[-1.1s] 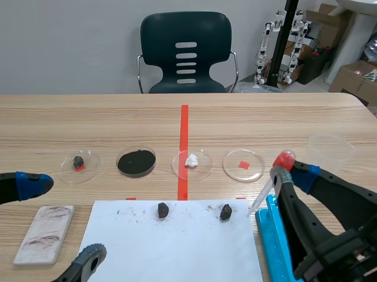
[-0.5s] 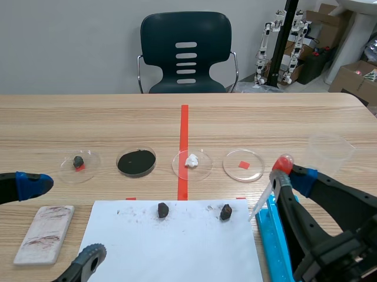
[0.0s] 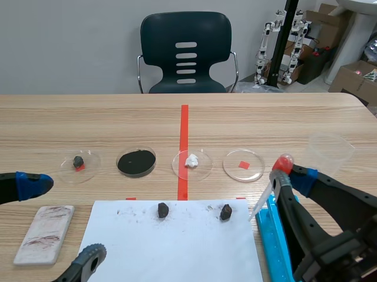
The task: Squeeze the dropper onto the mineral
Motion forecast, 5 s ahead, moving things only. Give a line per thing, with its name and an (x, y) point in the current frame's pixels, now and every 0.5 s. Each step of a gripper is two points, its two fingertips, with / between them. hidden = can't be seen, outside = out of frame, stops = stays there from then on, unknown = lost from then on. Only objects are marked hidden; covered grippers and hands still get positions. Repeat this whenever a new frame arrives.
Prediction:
clear dropper with red bulb: (272, 182) (272, 146) (247, 96) (197, 112) (189, 119) stops
robot's right gripper: (280, 178)/(287, 175) (275, 137)/(281, 134) (248, 88)/(253, 87) (189, 100)/(192, 98) (188, 110)/(192, 108) (188, 103)/(191, 101) (189, 107)/(192, 105) (189, 110)/(193, 108) stops

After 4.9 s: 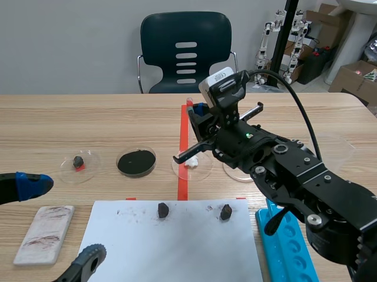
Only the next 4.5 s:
clear dropper with red bulb: (190, 120) (190, 120) (195, 111) (200, 102) (219, 93) (240, 126) (260, 159) (268, 173) stops
robot's right gripper: (191, 109)/(191, 109) (191, 109)/(191, 109) (191, 109)/(191, 109) (193, 107)/(194, 107) (224, 78)/(225, 77) (257, 138)/(258, 137) (279, 163)/(281, 162) stops

